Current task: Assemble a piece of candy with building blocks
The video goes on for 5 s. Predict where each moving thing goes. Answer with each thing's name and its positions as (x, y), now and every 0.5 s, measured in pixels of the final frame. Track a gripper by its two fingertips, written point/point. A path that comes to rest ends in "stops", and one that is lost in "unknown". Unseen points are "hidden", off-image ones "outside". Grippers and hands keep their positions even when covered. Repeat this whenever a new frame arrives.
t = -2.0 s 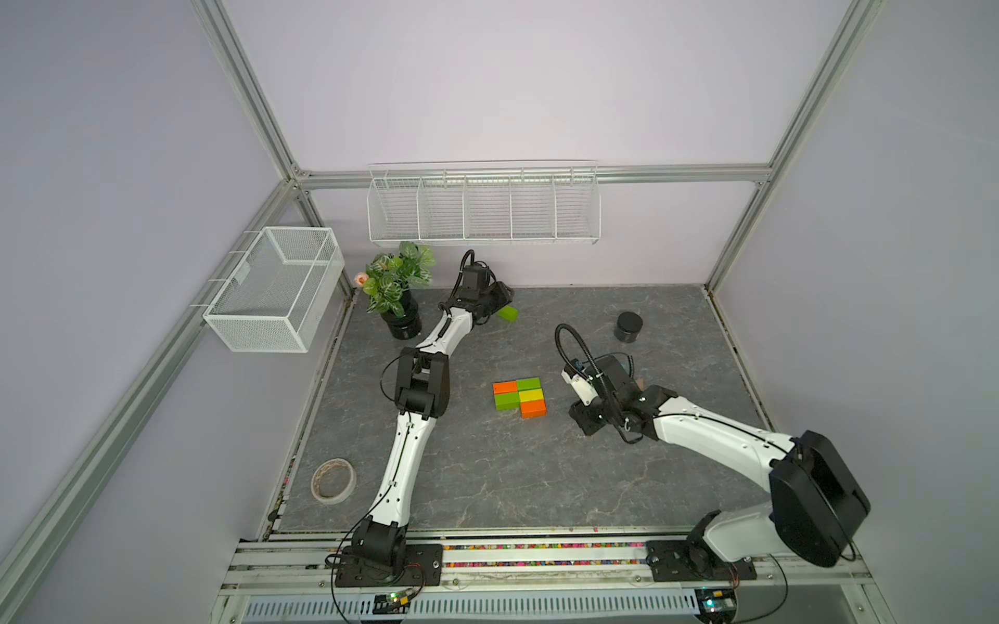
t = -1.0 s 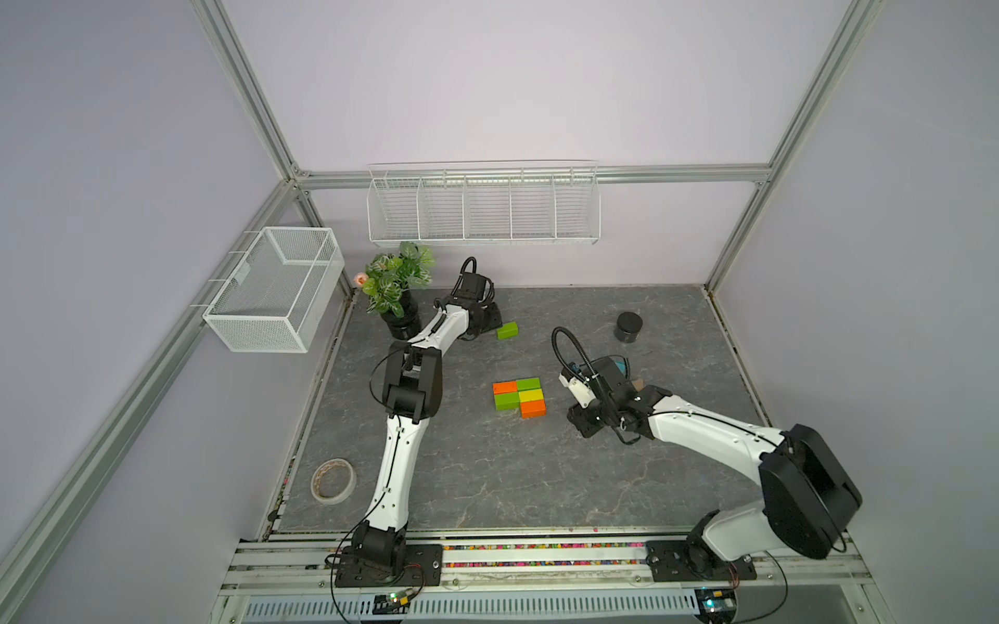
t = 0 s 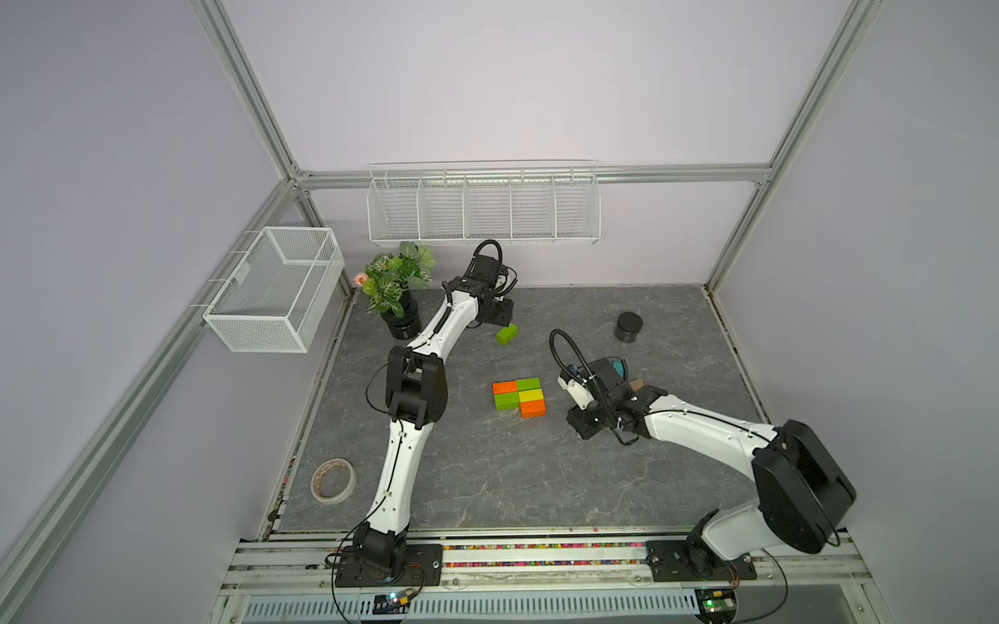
green rectangular block: (507, 334) (507, 334) (507, 334) (506, 333) (504, 331) (501, 329) hidden (503, 417) stops
robot's left gripper: (499, 316)/(514, 318) (497, 324)/(512, 328) (503, 331)/(517, 335) (509, 332)/(514, 334) (489, 331)/(497, 333) (494, 329)/(503, 332) (498, 382)/(507, 390) (502, 409)/(511, 416) (502, 420)/(510, 427) (501, 418)/(509, 425) (496, 412)/(512, 425)

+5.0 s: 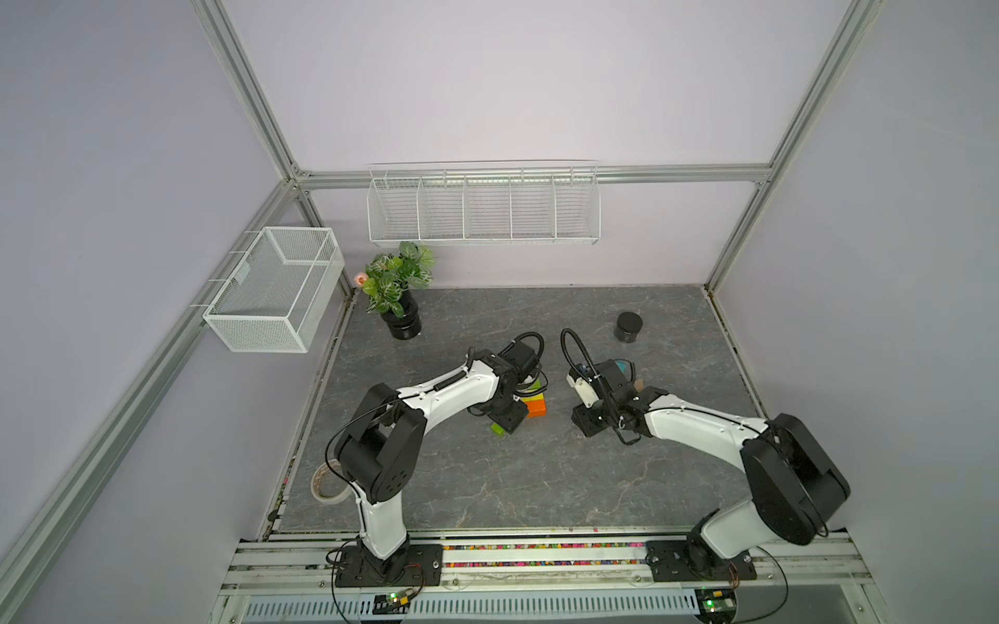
robot's left gripper: (494, 410)/(514, 426) (478, 382)/(487, 385) (490, 422)/(491, 421) (497, 433)/(498, 432) (490, 445)/(491, 444) (496, 438)/(497, 438) (495, 437)/(496, 436) (494, 430)/(495, 430) (495, 424)/(496, 424) (495, 420)/(496, 419) (489, 416)/(490, 416)

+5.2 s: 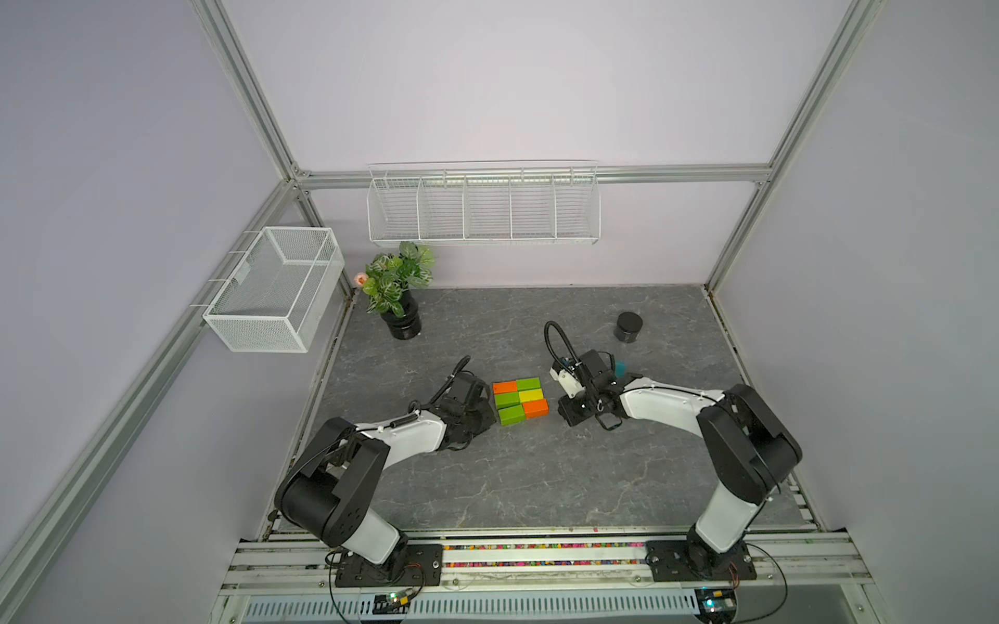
tan wooden block: hidden hidden hidden hidden hidden (632, 387) hidden (627, 382) (617, 381) (610, 381) (608, 382)
robot's left gripper: (486, 420)/(487, 419) (501, 432)/(502, 431) (510, 424)/(511, 424) (512, 423)/(513, 422) (497, 422)/(498, 422) (490, 429)/(491, 429) (489, 434)/(490, 434) (489, 437)/(490, 437) (483, 426)/(484, 426) stops
robot's right gripper: (559, 412)/(564, 410) (548, 411)/(553, 409) (543, 411)/(548, 408) (545, 413)/(551, 409) (581, 378)/(600, 371) (632, 369)/(651, 369) (636, 384)/(651, 385) (631, 379)/(637, 379) (624, 371)/(626, 372) (605, 359)/(616, 361) (609, 378)/(620, 379)

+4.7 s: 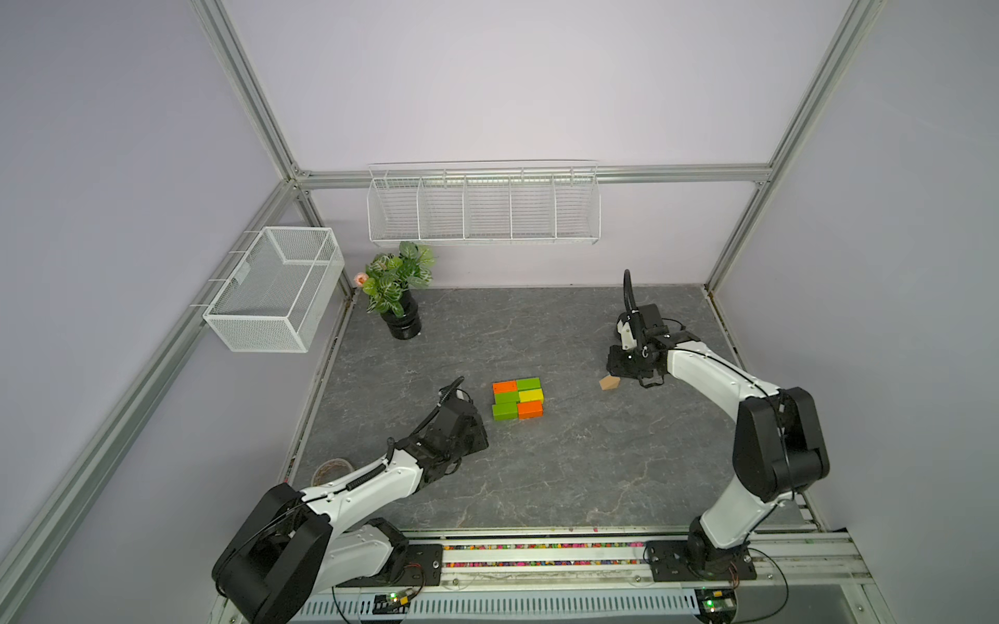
tan wooden block: (610, 381) (607, 382) (606, 381) (598, 378) (591, 374) (584, 371) (584, 371) (591, 370) (604, 368) stops
robot's right gripper: (607, 367)/(618, 369) (609, 382)/(619, 383) (607, 380)/(617, 380) (605, 375)/(611, 375) (592, 364)/(593, 364) (580, 358)/(588, 359) (587, 357)/(589, 357) (586, 364)/(588, 365) (592, 367)/(600, 370) (600, 355)/(614, 357) (607, 357)/(621, 359)

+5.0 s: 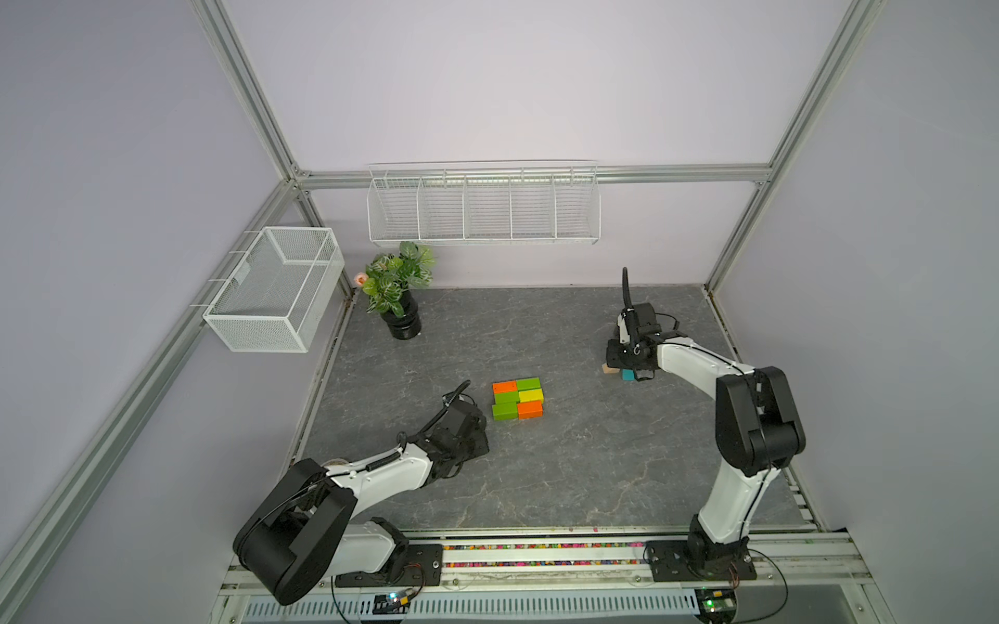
tan wooden block: (610, 367) hidden (607, 362) (579, 354) (567, 352) (567, 353) (567, 353) (567, 353) (565, 353) (556, 353) (533, 346)
robot's right gripper: (607, 357)/(621, 359) (605, 367)/(617, 368) (604, 361)/(612, 362) (587, 351)/(588, 351) (573, 351)/(583, 356) (565, 341)/(579, 338) (563, 343)/(577, 334) (564, 354)/(576, 346) (565, 356)/(575, 349) (561, 353)/(567, 349) (536, 333)/(541, 333)

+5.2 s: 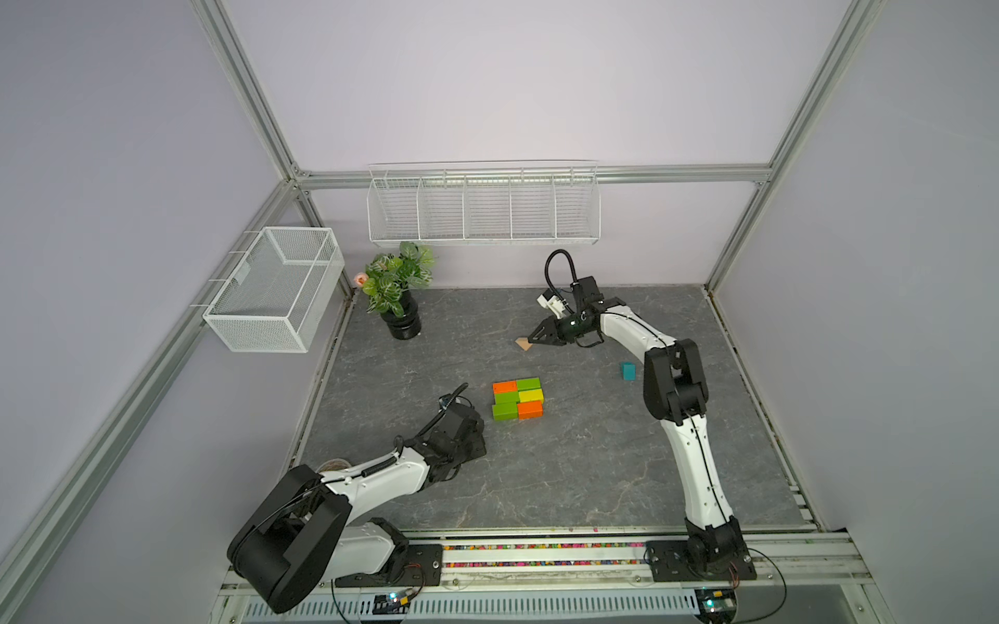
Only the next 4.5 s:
tan wooden block: (523, 343) (511, 359) (515, 366) (517, 368) hidden hidden hidden hidden hidden (515, 357)
robot's right gripper: (529, 340)/(534, 341) (516, 356)/(524, 357) (524, 363)/(533, 363) (514, 360)/(525, 354) (510, 369)/(521, 360) (511, 371)/(522, 362) (510, 370)/(521, 362) (515, 369)/(523, 364) (512, 364)/(519, 362) (515, 360)/(526, 359)

